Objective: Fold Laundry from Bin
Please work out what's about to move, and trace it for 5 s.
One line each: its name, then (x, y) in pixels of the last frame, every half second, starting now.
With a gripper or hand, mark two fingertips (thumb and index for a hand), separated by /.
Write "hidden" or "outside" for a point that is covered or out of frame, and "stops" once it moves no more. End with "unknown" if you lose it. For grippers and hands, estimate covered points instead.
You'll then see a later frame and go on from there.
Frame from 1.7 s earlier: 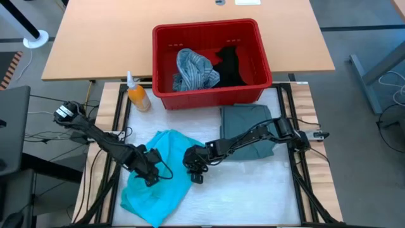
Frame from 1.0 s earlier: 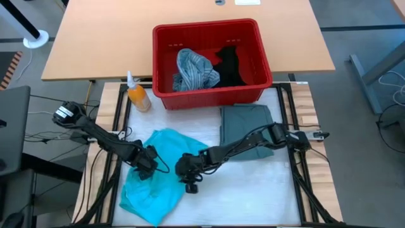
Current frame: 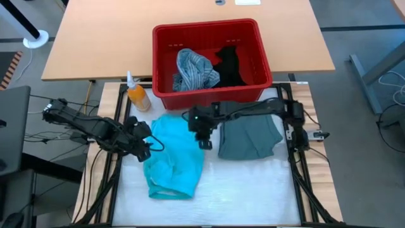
turquoise garment: (175, 156) (175, 156) (176, 162) (178, 172) (179, 177) (178, 175) stops
robot's left gripper: (149, 135)/(153, 144) (157, 158)/(155, 168) (155, 184)/(152, 193) (166, 179)/(165, 190) (165, 184)/(164, 194) (162, 180)/(160, 191) (154, 160)/(155, 169) (150, 154)/(151, 162) (159, 148)/(160, 157) (187, 136)/(189, 144) (193, 134)/(194, 142)
robot's right gripper: (196, 143)/(196, 140) (184, 172)/(185, 168) (181, 190)/(182, 186) (191, 201)/(191, 197) (192, 204)/(192, 200) (192, 194)/(192, 190) (195, 187)/(196, 184) (191, 183)/(192, 179) (194, 174)/(195, 170) (194, 175)/(195, 171) (200, 183)/(201, 179)

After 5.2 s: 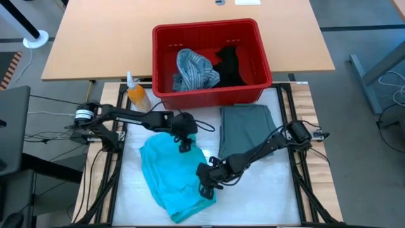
robot's left gripper: (193, 132)/(194, 141) (186, 132)/(188, 140) (186, 131)/(189, 138) (184, 125)/(188, 132) (187, 122)/(191, 129) (182, 155)/(181, 165) (168, 195)/(163, 206) (168, 201)/(160, 211) (168, 200)/(160, 210) (176, 203)/(169, 213) (181, 208)/(175, 218)
robot's right gripper: (201, 183)/(202, 179) (202, 183)/(203, 180) (205, 188)/(206, 184) (206, 190)/(207, 186) (206, 187)/(207, 183) (207, 184)/(207, 179) (227, 184)/(225, 179) (229, 196)/(222, 187) (226, 198)/(220, 190) (229, 200)/(223, 193) (232, 203)/(226, 195)

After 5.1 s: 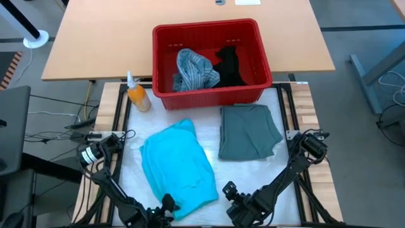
turquoise garment: (178, 169) (177, 168) (173, 168) (172, 169) (171, 169) (172, 172) (177, 182) (175, 182) (171, 176) (168, 170) (166, 164)
robot's left gripper: (180, 206)/(175, 216) (177, 204)/(175, 209) (168, 211)/(168, 212) (167, 212)/(166, 213) (166, 212)/(166, 213) (167, 213)/(167, 214) (167, 216)/(166, 217) (162, 206)/(163, 207) (153, 180)/(153, 181) (144, 162)/(147, 165) (136, 150)/(140, 157)
robot's right gripper: (232, 203)/(226, 196) (228, 201)/(222, 193) (219, 189)/(214, 182) (209, 195)/(204, 189) (204, 197)/(200, 192) (209, 192)/(209, 192) (216, 200)/(216, 200) (201, 181)/(201, 180) (182, 160)/(183, 159) (181, 149)/(181, 149) (180, 144)/(182, 143)

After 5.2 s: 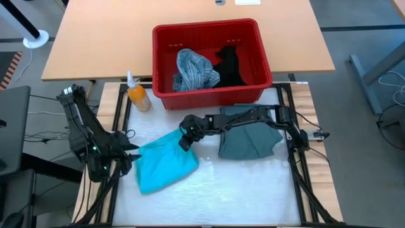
robot's left gripper: (139, 148)/(142, 156) (148, 151)/(151, 159) (156, 148)/(157, 156) (157, 145)/(158, 154) (159, 148)/(160, 157) (157, 145)/(160, 153) (156, 136)/(160, 143) (142, 166)/(148, 169) (137, 167)/(146, 172) (138, 167)/(149, 170) (146, 169)/(154, 171)
robot's right gripper: (180, 142)/(182, 139) (178, 134)/(183, 130) (190, 136)/(196, 130) (183, 143)/(190, 137) (180, 145)/(185, 136) (180, 141)/(185, 132) (184, 141)/(188, 132) (182, 139)/(187, 130) (180, 136)/(185, 128) (182, 143)/(187, 135) (182, 151)/(187, 144)

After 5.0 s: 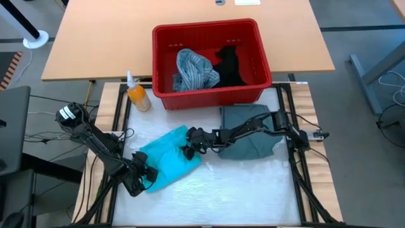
turquoise garment: (168, 160) (171, 162) (192, 152) (231, 134) (245, 133) (250, 132) stops
robot's left gripper: (146, 169)/(154, 171) (158, 167)/(158, 167) (179, 159)/(180, 159) (214, 142)/(214, 142) (240, 138)/(240, 138) (232, 132)/(234, 133) (231, 131)/(235, 134) (225, 123)/(229, 127) (211, 116)/(215, 121) (202, 111)/(207, 116) (179, 91)/(183, 98)
robot's right gripper: (182, 151)/(187, 144) (181, 156)/(181, 156) (193, 141)/(194, 140) (238, 120)/(239, 120) (263, 121)/(264, 120) (264, 124)/(268, 121) (264, 113)/(273, 108) (242, 123)/(248, 116) (242, 124)/(248, 119) (238, 128)/(244, 122) (239, 116)/(244, 108)

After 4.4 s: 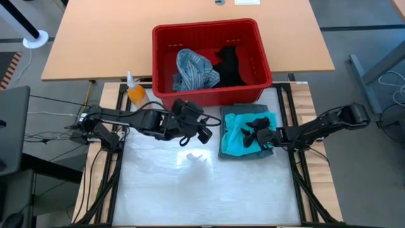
human hand: outside outside outside outside outside (231, 194)/(242, 184) (231, 191)/(241, 181) (232, 188)/(241, 178) (234, 186)/(241, 177) (229, 191)/(237, 182) (209, 203)/(218, 194)
robot's left gripper: (204, 111)/(209, 117) (184, 96)/(189, 103) (179, 95)/(182, 102) (180, 84)/(184, 91) (177, 80)/(181, 86) (173, 82)/(177, 87) (169, 79)/(174, 83) (167, 77)/(172, 81) (167, 77)/(173, 81) (167, 79)/(172, 83) (166, 81)/(171, 85)
robot's right gripper: (240, 129)/(246, 124) (236, 117)/(242, 109) (235, 122)/(239, 114) (224, 128)/(227, 122) (222, 88)/(223, 82) (217, 55)/(223, 52) (223, 58)/(230, 55) (224, 64)/(231, 60) (228, 63)/(228, 63) (223, 60)/(231, 54) (199, 61)/(207, 55)

